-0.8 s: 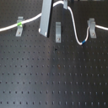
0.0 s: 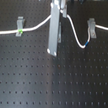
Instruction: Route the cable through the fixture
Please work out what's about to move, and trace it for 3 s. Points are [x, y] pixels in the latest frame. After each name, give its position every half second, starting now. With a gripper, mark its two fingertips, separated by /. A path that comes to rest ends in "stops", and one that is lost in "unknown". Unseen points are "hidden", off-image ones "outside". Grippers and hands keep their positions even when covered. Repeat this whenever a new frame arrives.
white cable: [56, 27] [56, 27] [55, 28] [55, 28] [54, 28] stops
robot gripper: [65, 17]/[64, 14] [63, 19]/[62, 15] [60, 20]/[60, 17] [58, 21]/[58, 18] [55, 21]/[55, 18] [52, 23]/[52, 19] [49, 28]/[49, 25]

